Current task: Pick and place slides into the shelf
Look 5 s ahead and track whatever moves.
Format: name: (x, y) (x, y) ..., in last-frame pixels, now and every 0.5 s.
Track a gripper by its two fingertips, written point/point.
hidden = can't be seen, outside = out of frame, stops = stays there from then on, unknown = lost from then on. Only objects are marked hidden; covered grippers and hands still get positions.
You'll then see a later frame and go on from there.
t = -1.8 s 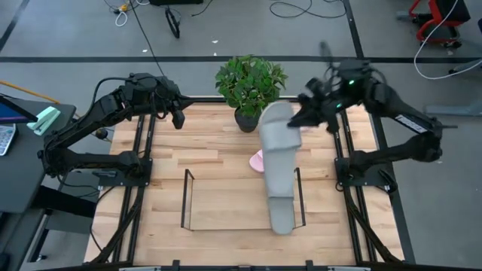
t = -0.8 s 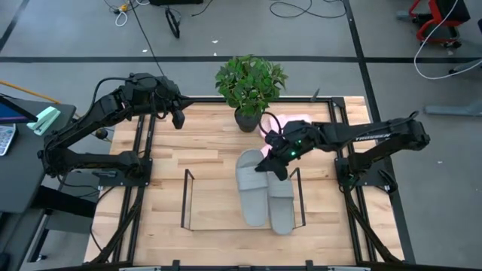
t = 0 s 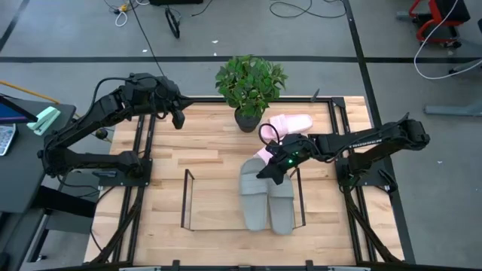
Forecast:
grey slide sandal: (255, 194) (253, 197) (253, 199) (254, 197) (254, 197) (255, 201) (255, 201) (255, 200) (254, 202) stops
robot's right gripper: (256, 177)/(256, 176) (254, 180)/(254, 180) (253, 182)/(253, 182) (254, 182)/(254, 181) (254, 182)/(254, 181) (255, 184)/(255, 184) (255, 184)/(255, 184) (255, 184)/(255, 183) (255, 187)/(255, 186) stops

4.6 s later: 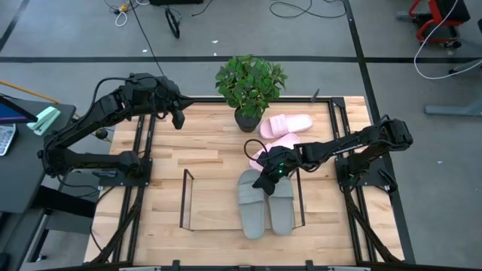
robot's left gripper: (194, 100)/(194, 101) (194, 100)/(194, 101) (194, 100)/(194, 101) (194, 100)/(194, 101) (194, 100)/(194, 101) (194, 100)/(194, 101) (194, 100)/(194, 101) (194, 100)/(194, 101) (197, 113)/(198, 115) (214, 127)/(216, 129) (219, 134)/(220, 136)
robot's right gripper: (252, 187)/(252, 187) (254, 187)/(254, 187) (254, 186)/(254, 186) (255, 185)/(255, 184) (255, 184)/(255, 183) (256, 187)/(257, 182) (256, 188)/(257, 181) (265, 181)/(266, 171) (298, 149)/(303, 141) (306, 135)/(313, 130) (302, 138)/(308, 137)

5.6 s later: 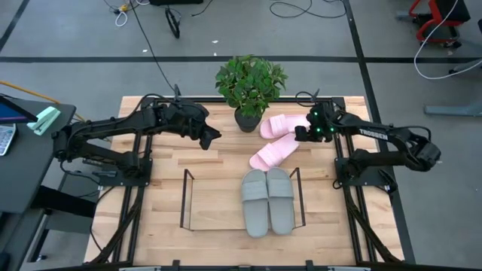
pink slide sandal: (275, 153) (275, 153) (275, 153) (276, 152) (279, 150) (287, 142) (297, 134) (299, 136) (279, 162) (253, 184) (243, 195)
robot's left gripper: (219, 133)/(221, 136) (219, 133)/(221, 136) (219, 133)/(221, 135) (219, 133)/(221, 135) (219, 132)/(221, 135) (219, 132)/(221, 135) (219, 133)/(221, 135) (222, 134)/(224, 136) (222, 134)/(224, 136) (217, 140)/(217, 143) (199, 140)/(199, 143)
robot's right gripper: (294, 139)/(303, 140) (291, 141)/(299, 141) (292, 144)/(298, 144) (295, 143)/(296, 143) (300, 139)/(301, 139) (309, 131)/(310, 131) (324, 118)/(325, 118) (324, 110)/(324, 109) (292, 130)/(292, 129) (260, 147)/(260, 146) (241, 165)/(241, 164)

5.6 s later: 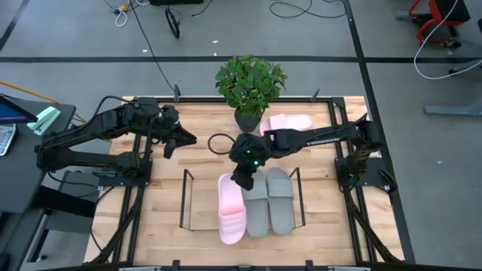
robot's right gripper: (231, 180)/(231, 178) (226, 185)/(226, 183) (228, 178)/(228, 177) (230, 178)/(230, 177) (231, 178)/(232, 177) (230, 178)/(230, 177) (230, 178)/(231, 175) (230, 180)/(232, 175) (231, 181)/(233, 174) (245, 179)/(248, 170) (292, 146)/(300, 139)

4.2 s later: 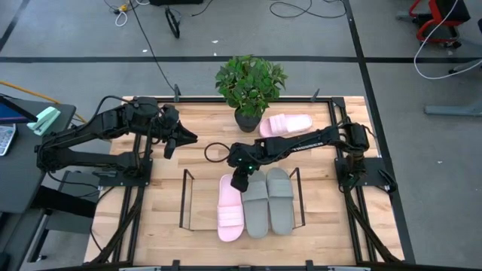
pink slide sandal: (285, 126) (285, 126) (285, 126) (285, 126) (285, 126) (285, 126) (285, 126) (285, 126) (287, 126) (294, 119) (313, 121)
robot's right gripper: (231, 181)/(234, 173) (263, 171)/(267, 161) (304, 144)/(314, 140) (309, 138)/(320, 142) (307, 127)/(315, 135) (307, 125)/(315, 133) (302, 122)/(310, 129) (302, 124)/(308, 129) (307, 121)/(308, 122) (315, 107)/(316, 107) (333, 104)/(335, 104)

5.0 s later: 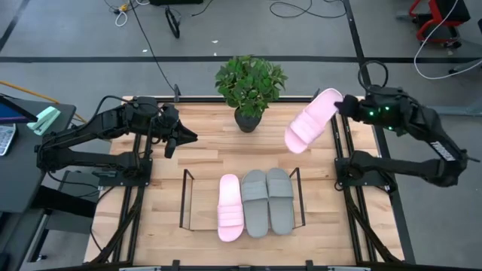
pink slide sandal: (313, 121) (278, 150) (244, 180) (216, 203) (211, 204) (206, 205) (203, 205) (203, 207) stops
robot's right gripper: (333, 104)/(335, 104) (292, 122)/(292, 122) (249, 164)/(250, 163) (219, 175)/(220, 174) (208, 182)/(209, 181) (208, 176)/(209, 175) (208, 176)/(209, 176) (207, 180)/(208, 180) (209, 183)/(210, 182) (208, 184)/(211, 182) (209, 182)/(213, 179)

